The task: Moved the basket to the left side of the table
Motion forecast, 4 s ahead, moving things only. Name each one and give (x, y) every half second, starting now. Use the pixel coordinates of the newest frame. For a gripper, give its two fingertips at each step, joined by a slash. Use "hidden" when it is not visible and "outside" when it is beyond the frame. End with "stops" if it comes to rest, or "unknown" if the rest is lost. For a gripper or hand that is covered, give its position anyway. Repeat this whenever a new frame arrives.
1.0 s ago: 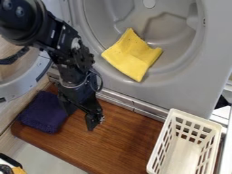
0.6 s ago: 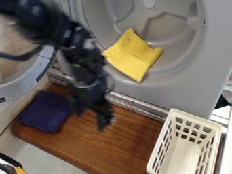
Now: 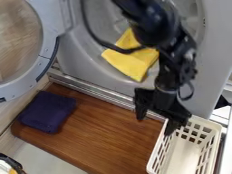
white plastic basket: (186, 148) (185, 148) (182, 148) (181, 147) (180, 145) (124, 137) (97, 128) (100, 120) (98, 118)
black robot gripper: (140, 120)/(167, 136) (138, 136)/(164, 150) (145, 148)/(165, 158) (149, 144)/(160, 149) (151, 134)/(158, 139) (98, 128)/(104, 133) (74, 119)/(81, 125) (78, 113)/(84, 119) (78, 110)/(92, 120)

